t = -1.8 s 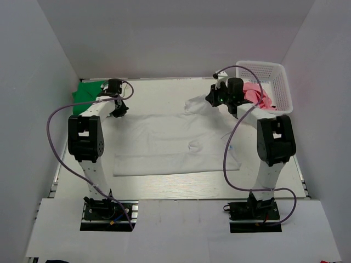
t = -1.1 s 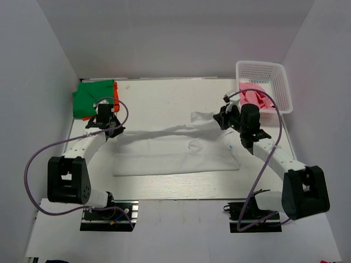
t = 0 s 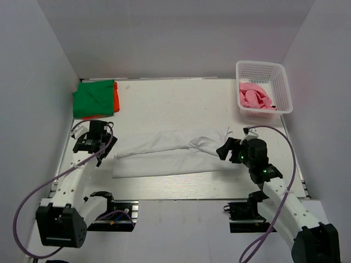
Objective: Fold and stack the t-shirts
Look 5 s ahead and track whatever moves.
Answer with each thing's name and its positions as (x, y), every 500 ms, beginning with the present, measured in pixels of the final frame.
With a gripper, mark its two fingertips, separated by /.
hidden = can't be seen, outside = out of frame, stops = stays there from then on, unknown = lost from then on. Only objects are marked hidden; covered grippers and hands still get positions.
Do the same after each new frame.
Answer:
white t-shirt: (178, 154) (177, 154) (176, 155) (174, 156) (174, 155) (176, 150) (178, 145) (180, 141) (181, 139) (180, 140) (179, 136)
robot's left gripper: (100, 159)/(112, 143) (117, 146)/(130, 134) (120, 151)/(133, 139) (116, 151)/(130, 140) (122, 142)/(136, 132) (127, 160)/(143, 151) (149, 174)/(167, 169) (174, 173)/(192, 171) (168, 178)/(187, 177) (144, 171)/(162, 164) (143, 164)/(160, 157)
robot's right gripper: (218, 149)/(232, 151) (205, 129)/(218, 129) (190, 149)/(201, 148) (195, 164)/(207, 159) (201, 153)/(216, 154) (202, 125)/(216, 128) (182, 102)/(195, 101) (172, 102)/(184, 99) (173, 99)/(185, 97) (176, 114)/(190, 110) (177, 117)/(191, 114)

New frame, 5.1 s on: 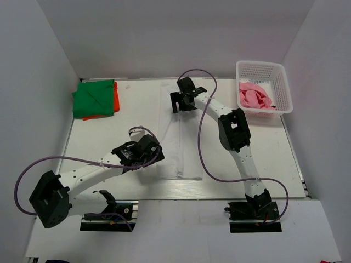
white t-shirt: (180, 133) (180, 130) (180, 130) (180, 130) (180, 130) (180, 125) (180, 116) (180, 113) stops
robot's left gripper: (144, 162)/(162, 155) (149, 171)/(167, 167) (156, 174)/(166, 172) (163, 175)/(166, 175) (164, 177)/(165, 177) (167, 154)/(169, 153) (166, 121)/(167, 121) (166, 107)/(167, 107) (161, 109)/(167, 107) (148, 114)/(164, 109) (150, 137)/(165, 133)
robot's right gripper: (176, 111)/(190, 109) (184, 120)/(199, 117) (196, 158)/(210, 158) (196, 172)/(207, 173) (201, 172)/(201, 172) (198, 150)/(198, 150) (194, 123)/(194, 123) (195, 107)/(195, 107) (196, 110)/(196, 110) (190, 110)/(204, 111) (195, 137)/(207, 138)

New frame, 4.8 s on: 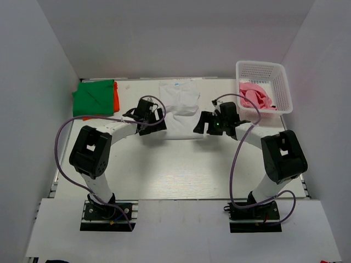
white t-shirt: (180, 111) (180, 111) (180, 111) (182, 119) (186, 129) (188, 130) (187, 127) stops
robot's left gripper: (150, 132)/(166, 127) (155, 138)/(165, 135) (162, 137)/(162, 137) (165, 143)/(165, 143) (168, 140)/(168, 140) (169, 119)/(169, 119) (166, 109)/(167, 109) (165, 110)/(165, 110) (160, 108)/(175, 103) (169, 134)/(184, 130) (161, 138)/(177, 134)
robot's right gripper: (194, 130)/(207, 131) (193, 135)/(203, 137) (200, 136)/(200, 136) (202, 134)/(202, 134) (210, 133)/(210, 133) (210, 121)/(210, 121) (209, 113)/(209, 113) (206, 113)/(206, 113) (197, 108)/(210, 111) (193, 132)/(203, 136) (196, 131)/(207, 135)

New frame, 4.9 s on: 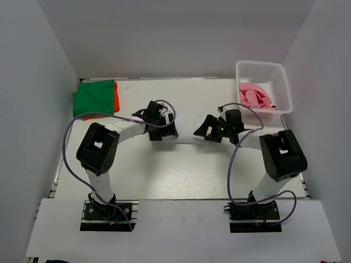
white t-shirt: (186, 126) (186, 126) (186, 126) (175, 121) (146, 109) (116, 96) (105, 91) (99, 94) (95, 95) (93, 95) (92, 95)
robot's left gripper: (162, 139)/(178, 135) (161, 121)/(178, 117) (163, 126)/(173, 124) (164, 119)/(167, 119) (134, 98)/(137, 98) (107, 83)/(110, 84) (97, 74)/(100, 75) (87, 85)/(89, 85) (76, 90)/(79, 90) (67, 91)/(84, 86) (105, 115)/(122, 107)
robot's right gripper: (195, 133)/(205, 137) (203, 122)/(216, 124) (205, 127)/(218, 128) (206, 127)/(219, 128) (207, 127)/(221, 128) (208, 124)/(221, 125) (208, 124)/(221, 125) (206, 122)/(220, 124) (204, 119)/(218, 121) (203, 117)/(216, 119) (207, 127)/(220, 128)

